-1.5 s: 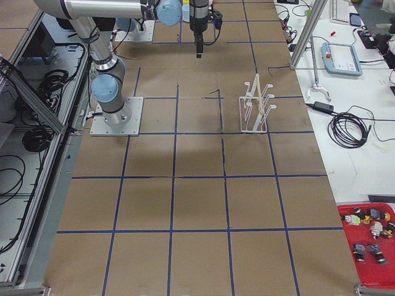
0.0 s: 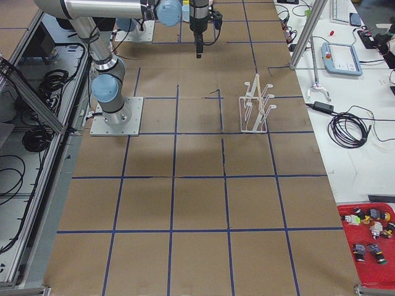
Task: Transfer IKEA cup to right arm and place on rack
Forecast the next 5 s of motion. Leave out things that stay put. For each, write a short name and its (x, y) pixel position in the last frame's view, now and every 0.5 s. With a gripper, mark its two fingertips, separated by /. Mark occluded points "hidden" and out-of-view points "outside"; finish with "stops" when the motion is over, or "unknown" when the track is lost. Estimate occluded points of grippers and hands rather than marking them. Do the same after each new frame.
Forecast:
robot's left gripper: outside outside outside outside outside/(209, 2) (209, 5)/(209, 11) (209, 9)/(209, 15) (209, 12)/(209, 15) (208, 10)/(208, 10) outside outside
robot's right gripper: (197, 46)/(199, 58) (197, 46)/(199, 58) (197, 46)/(199, 58) (197, 46)/(199, 58) (198, 46)/(200, 58) (210, 43)/(209, 57) (218, 31)/(212, 48) (218, 26)/(209, 42) (216, 25)/(208, 41) (217, 23)/(210, 40) (218, 25)/(211, 41)

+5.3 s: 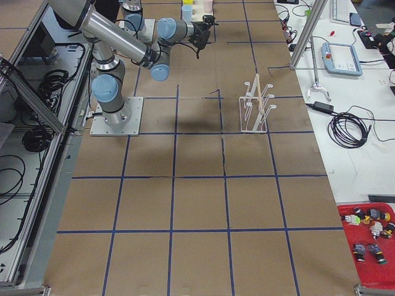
white cup: hidden hidden (250, 2) (240, 10) (229, 19) (222, 25) stops
robot's left gripper: outside outside (240, 2)/(240, 2) (224, 17)/(223, 17) (217, 22)/(217, 22) stops
robot's right gripper: (218, 25)/(211, 42) (219, 26)/(212, 42) (220, 25)/(213, 42) (222, 28)/(214, 44) (226, 27)/(217, 42) (228, 27)/(218, 40) (229, 25)/(219, 38) (229, 23)/(219, 36) (231, 21)/(221, 34) (232, 22)/(222, 35) (232, 24)/(224, 33)

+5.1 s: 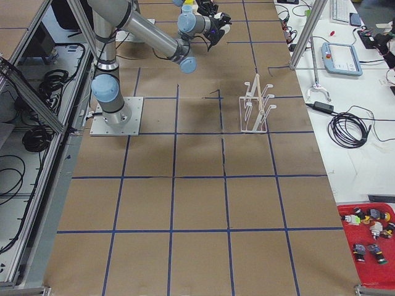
white cup: (222, 26) (222, 26) (223, 26) (233, 33) (245, 41) (254, 51) (262, 61) (272, 69) (277, 76) (274, 83) (271, 89)
robot's left gripper: (216, 23)/(216, 23) (217, 21)/(216, 22) (223, 17)/(210, 19) (224, 10)/(212, 12) (233, 4)/(224, 7) (238, 7)/(235, 12) outside/(225, 6) outside outside outside outside
robot's right gripper: (232, 24)/(225, 33) (232, 24)/(225, 33) (232, 24)/(225, 33) (242, 25)/(236, 36) (253, 34)/(250, 47) (260, 47)/(259, 60) (272, 60)/(274, 71) (284, 65)/(287, 75) (281, 73)/(284, 82) (278, 76)/(281, 86) (277, 73)/(281, 87)

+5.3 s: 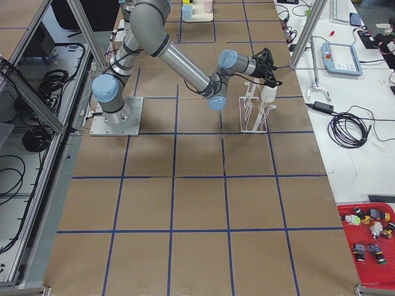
light blue cup: (187, 13) (187, 13) (187, 13) (187, 13) (187, 13) hidden hidden hidden hidden (254, 1) (249, 4)
robot's left gripper: outside/(193, 4) (192, 6)/(191, 13) (190, 8)/(189, 14) (188, 8)/(188, 15) (188, 11)/(188, 13) (193, 3)/(193, 3) outside outside outside outside (239, 7)/(239, 7)
robot's right gripper: (278, 70)/(282, 84) (278, 54)/(283, 68) (267, 33)/(271, 50) (258, 21)/(258, 40) (253, 16)/(251, 35) (249, 16)/(244, 34) (247, 18)/(240, 35) stops

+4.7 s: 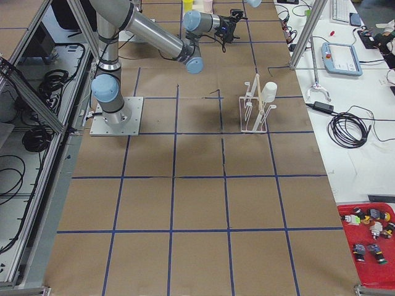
light blue cup: (254, 1) (246, 6) (239, 11) stops
robot's left gripper: outside (235, 11)/(235, 11) (233, 13)/(232, 14) (233, 14)/(232, 14) (233, 14)/(232, 14) (233, 13)/(232, 14) (233, 13)/(232, 14) (233, 13)/(232, 13) (233, 13)/(233, 13) (234, 12)/(232, 13) (238, 10)/(229, 13)
robot's right gripper: (247, 20)/(240, 37) (247, 20)/(239, 36) (245, 19)/(236, 34) (240, 14)/(232, 29) (240, 10)/(232, 26) (243, 9)/(235, 25) (246, 9)/(238, 24) (247, 9)/(239, 24) (247, 10)/(239, 24) stops

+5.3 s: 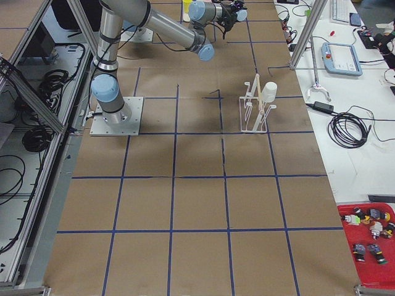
light blue cup: (239, 14) (250, 22) (260, 30) (270, 40) (278, 65) (280, 82) (280, 93) (279, 103) (276, 106) (273, 110) (270, 113)
robot's left gripper: (239, 7)/(226, 10) outside/(228, 2) outside outside/(251, 3) outside/(234, 5) outside stops
robot's right gripper: (247, 10)/(241, 21) (252, 10)/(246, 21) (267, 21)/(262, 34) (277, 34)/(276, 48) (284, 54)/(285, 67) (285, 79)/(287, 91) (285, 90)/(287, 101) (285, 95)/(287, 106) (281, 98)/(283, 109) (279, 97)/(281, 113) (280, 92)/(282, 108)

